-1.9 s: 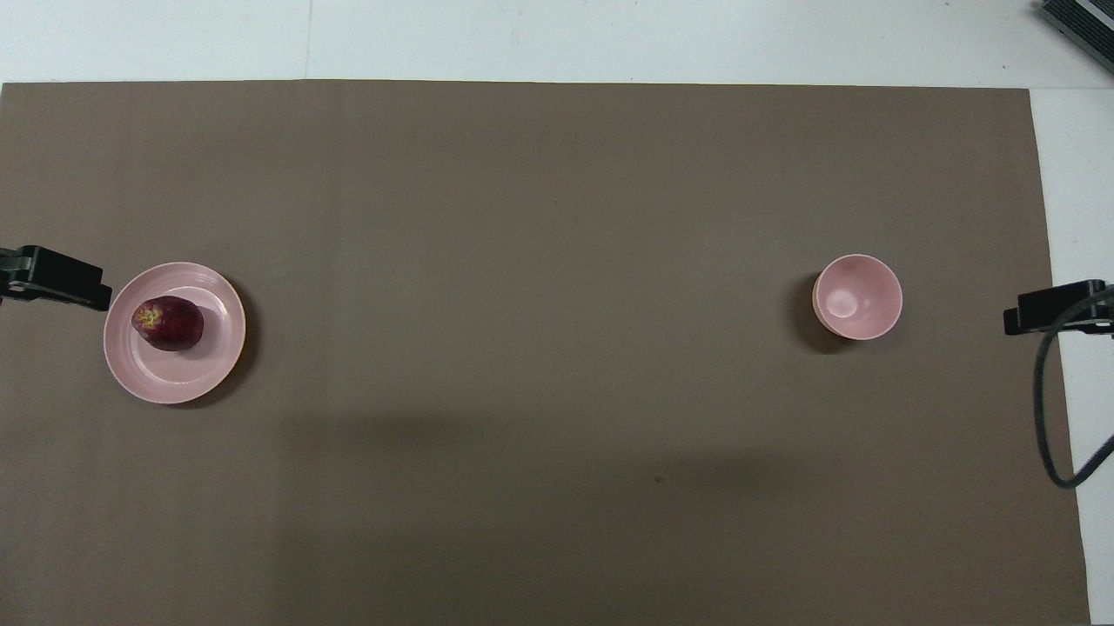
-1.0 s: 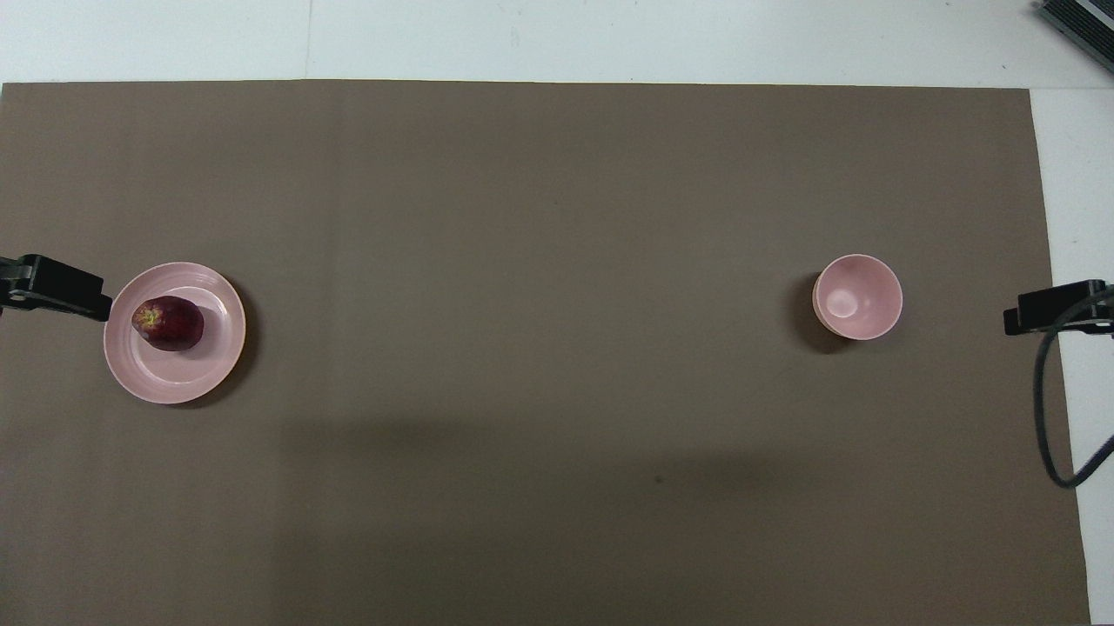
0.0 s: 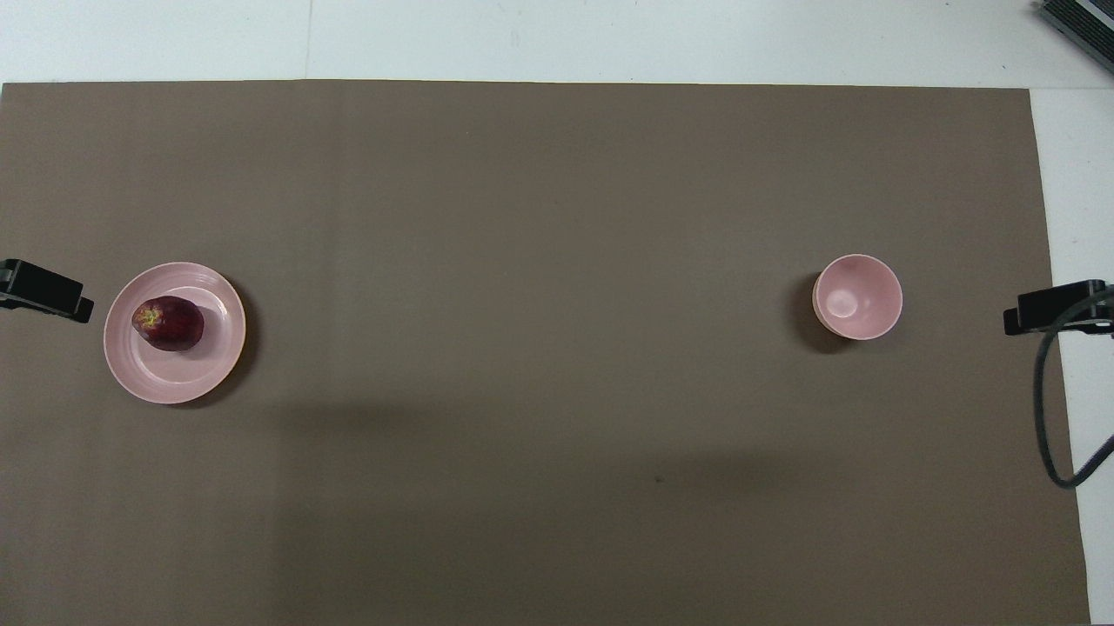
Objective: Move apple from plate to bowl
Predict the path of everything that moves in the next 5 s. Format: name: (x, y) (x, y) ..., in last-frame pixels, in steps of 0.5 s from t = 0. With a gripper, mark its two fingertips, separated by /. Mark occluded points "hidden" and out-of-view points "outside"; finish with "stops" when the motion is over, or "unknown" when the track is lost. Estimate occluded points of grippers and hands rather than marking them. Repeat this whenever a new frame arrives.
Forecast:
dark red apple: (169, 323) (169, 323) (169, 323) (169, 323) (169, 323) (169, 323) (172, 301) (218, 265) (307, 259) (358, 264) (406, 290)
robot's left gripper: (81, 311)/outside (102, 308)/(24, 288) (142, 318)/(75, 298) (164, 316)/(104, 298) (187, 320)/(129, 303) (196, 331)/(149, 318) (197, 312)/(149, 299) (248, 254)/(195, 252) (342, 253)/(291, 265) (388, 251)/(345, 277) (435, 272)/(397, 311)

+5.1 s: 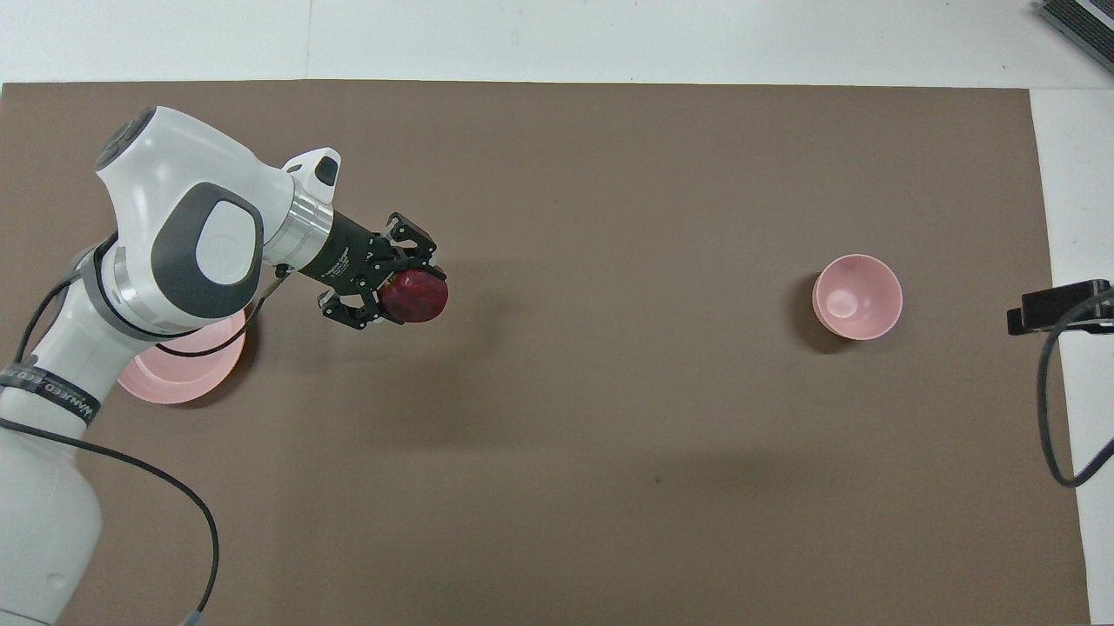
dark red apple: (413, 294) (484, 317) (567, 337) (632, 354) (699, 384) (774, 389) (832, 421) (864, 430) (884, 440) (899, 455) (906, 465)
robot's left gripper: (442, 276)/(405, 316) (507, 294)/(474, 345) (601, 313)/(569, 374) (668, 325)/(635, 394) (732, 354)/(697, 425) (806, 350)/(782, 428) (864, 389)/(842, 468) (892, 394)/(871, 475) (915, 397)/(894, 479) (930, 417)/(907, 499) (936, 423)/(912, 505)
robot's right gripper: outside/(1017, 322) outside/(1017, 322) (1057, 333)/(967, 331) (886, 358)/(832, 354) (835, 369)/(823, 348) (845, 395)/(848, 371) (842, 401)/(846, 379) (841, 414)/(845, 394) (845, 423)/(851, 404) (856, 432)/(865, 413) (866, 442)/(877, 424)

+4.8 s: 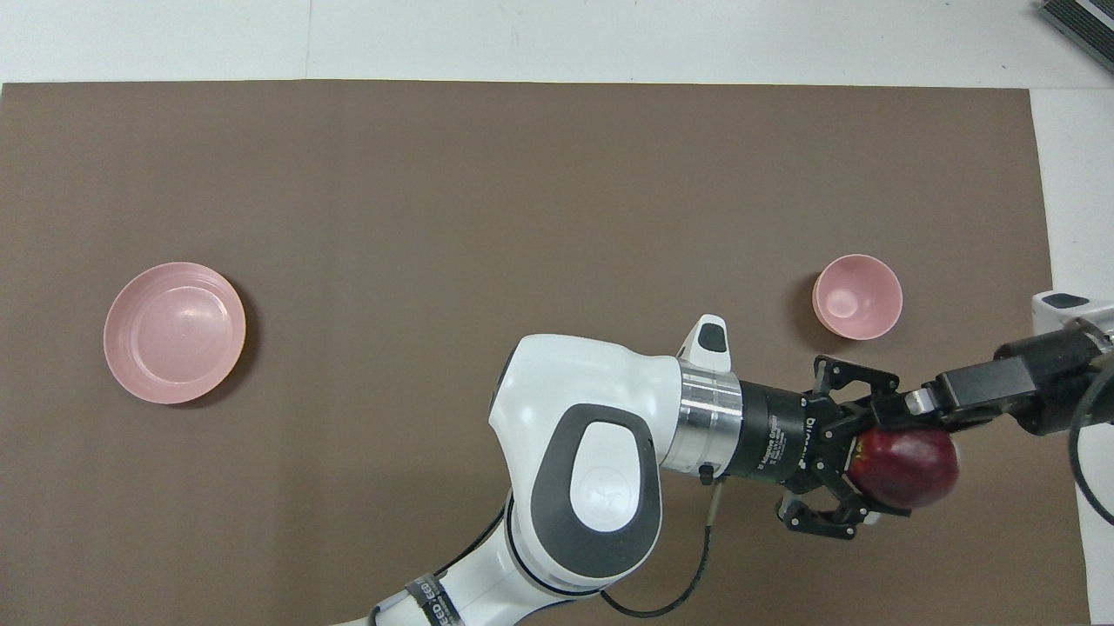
dark red apple: (905, 464) (908, 465) (911, 466) (913, 466) (914, 463) (917, 451) (932, 419) (926, 371) (901, 304) (868, 280) (860, 283)
robot's left gripper: (934, 422)/(911, 504) (936, 423)/(912, 505) (940, 424)/(916, 506) (942, 425)/(918, 508) (944, 426)/(918, 508) (914, 395)/(886, 492) (804, 322)/(782, 410) (700, 287)/(668, 363) (566, 299)/(518, 361) (430, 319)/(372, 370) (311, 336)/(240, 369)
robot's right gripper: (859, 433)/(869, 414) (869, 447)/(880, 429) (885, 465)/(898, 444) (887, 466)/(897, 447) (889, 467)/(896, 447) (898, 455)/(899, 436) (926, 429)/(912, 411) (942, 368)/(899, 364) (935, 297)/(878, 314) (910, 252)/(857, 285) (897, 262)/(848, 297)

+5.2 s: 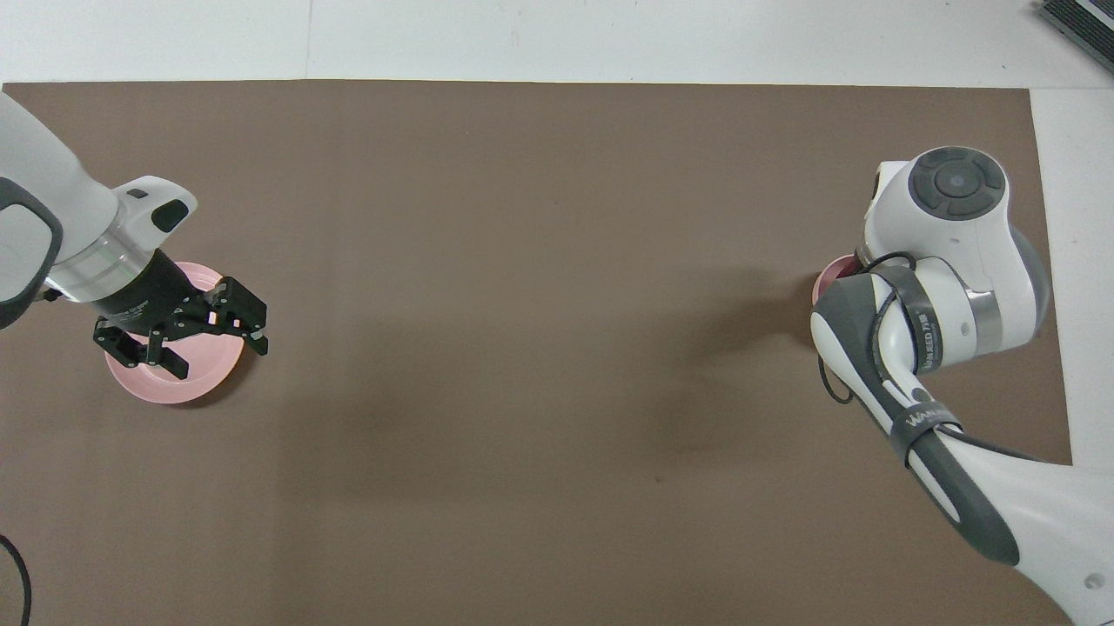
robot's left gripper: (262, 348)/(187, 371) (199, 341)/(117, 362) (194, 307)/(113, 328) (188, 292)/(105, 314) (198, 278)/(117, 298) (190, 273)/(107, 280) (161, 268)/(66, 266) (87, 284)/outside (81, 284)/outside (70, 285)/outside (71, 285)/outside
robot's right gripper: (895, 264)/(846, 298) (893, 269)/(843, 301) (891, 272)/(841, 302) (894, 271)/(839, 302) (896, 268)/(838, 299) (908, 253)/(841, 276) (1014, 266)/(927, 279) outside/(1044, 316) outside/(1023, 314) (1112, 340)/(1009, 337) (1106, 340)/(1003, 338)

